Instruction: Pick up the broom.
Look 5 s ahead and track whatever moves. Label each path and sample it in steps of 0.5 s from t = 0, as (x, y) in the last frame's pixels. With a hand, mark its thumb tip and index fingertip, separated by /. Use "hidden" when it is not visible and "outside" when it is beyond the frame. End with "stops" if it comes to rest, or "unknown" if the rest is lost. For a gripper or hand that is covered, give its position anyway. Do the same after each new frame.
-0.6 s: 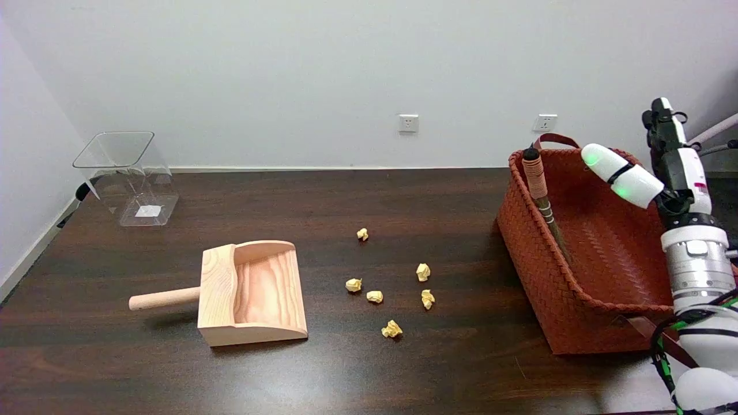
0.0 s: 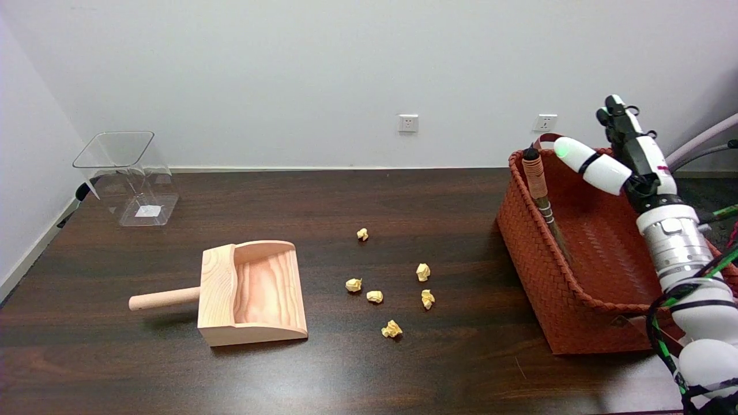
straw hand broom: (555, 228) (555, 228) (555, 228) (556, 231) (559, 234) (563, 232) (579, 222) (603, 207) (611, 184) (602, 169) (588, 156)
white five-fingered robot hand: (557, 143)/(612, 98) (537, 149)/(582, 106) (516, 154)/(553, 115) (502, 160)/(533, 123) (492, 165)/(517, 134) (493, 164)/(512, 157) (511, 160)/(542, 159) (538, 148)/(563, 148) (561, 121)/(578, 127) (563, 97)/(579, 106) (561, 74)/(576, 86)

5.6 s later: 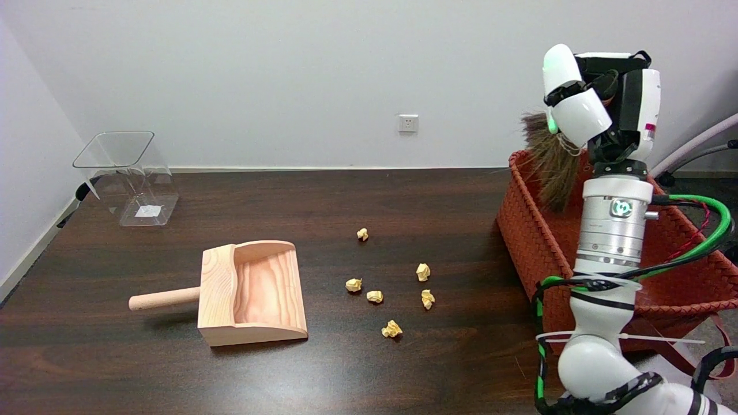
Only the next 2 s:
straw hand broom: (572, 141) (541, 139) (518, 154) (498, 179) (479, 205)
white five-fingered robot hand: (558, 47)/(572, 62) (537, 47)/(551, 63) (507, 63)/(522, 78) (471, 88)/(487, 101) (436, 114)/(452, 124)

